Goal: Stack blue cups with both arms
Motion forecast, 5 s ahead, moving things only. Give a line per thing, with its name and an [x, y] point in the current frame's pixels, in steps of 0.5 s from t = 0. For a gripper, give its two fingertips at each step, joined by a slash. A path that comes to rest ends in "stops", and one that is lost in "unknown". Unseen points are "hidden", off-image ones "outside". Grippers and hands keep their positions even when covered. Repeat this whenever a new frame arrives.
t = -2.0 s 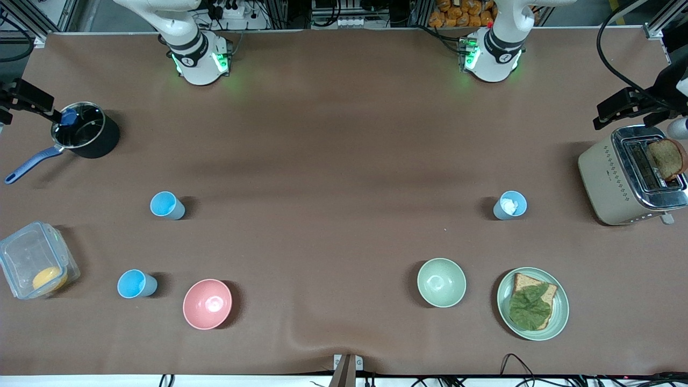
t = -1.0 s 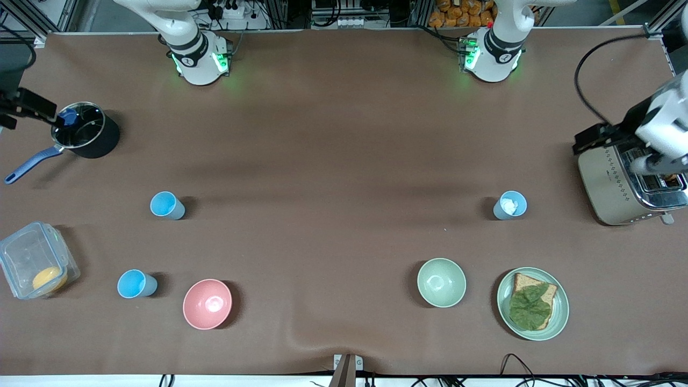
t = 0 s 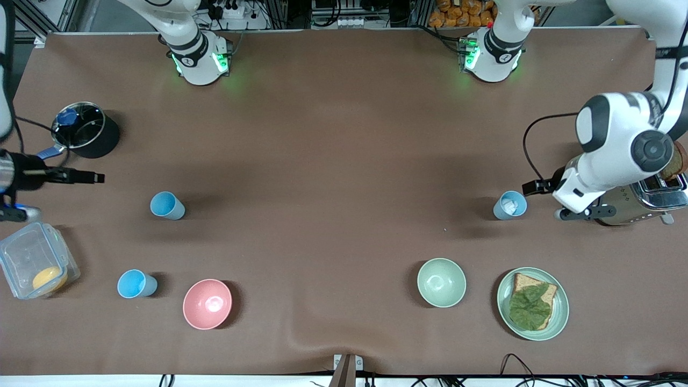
blue cup: [167, 205] [167, 205] [167, 205] [167, 205] [168, 205] [169, 204] [168, 205] [189, 201] [217, 195] [274, 186] [320, 174]
blue cup with white contents: [510, 205] [510, 205] [510, 205] [462, 198] [414, 191] [364, 184] [347, 180] stops
robot's left gripper: [527, 193]/[559, 190] [517, 202]/[545, 199] [517, 203]/[530, 202] [502, 205]/[504, 205] [429, 191]/[431, 191] [369, 181]/[370, 181] [355, 176]/[358, 176] [353, 182]/[374, 176] [433, 176]/[466, 164] [541, 164]/[580, 156] [572, 147]/[614, 137]
robot's right gripper: [73, 175]/[102, 178] [106, 190]/[133, 193] [131, 196]/[157, 198] [135, 201]/[162, 203] [142, 203]/[167, 204] [154, 203]/[162, 203] [158, 204]/[159, 204] [155, 199]/[156, 199] [208, 194]/[209, 194] [277, 180]/[278, 180] [314, 170]/[315, 170]

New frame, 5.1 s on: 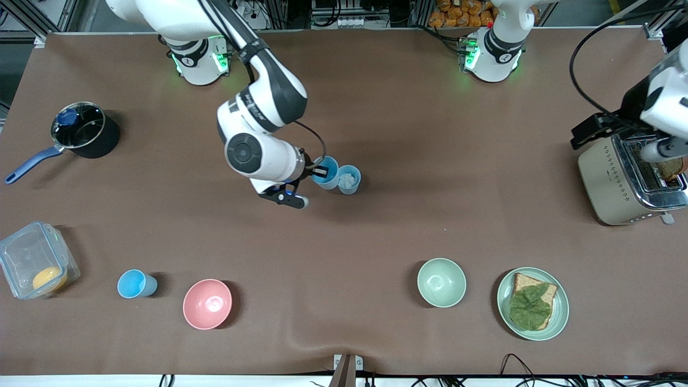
blue cup: [326, 173] [341, 172] [345, 173] stops
robot's left gripper: [576, 145]/[619, 135] [596, 133]/[639, 122] [613, 124]/[658, 113] [615, 116]/[661, 105] [618, 110]/[663, 99] [610, 115]/[655, 105] [614, 115]/[658, 104] [615, 118]/[660, 108] stops
robot's right gripper: [317, 169]/[318, 170] [330, 168]/[331, 169] [334, 170]/[335, 170] [335, 169]/[340, 170] [294, 177]/[321, 182] [180, 198]/[213, 196] [77, 173]/[114, 171] [27, 148]/[69, 149] [28, 139]/[70, 140] stops

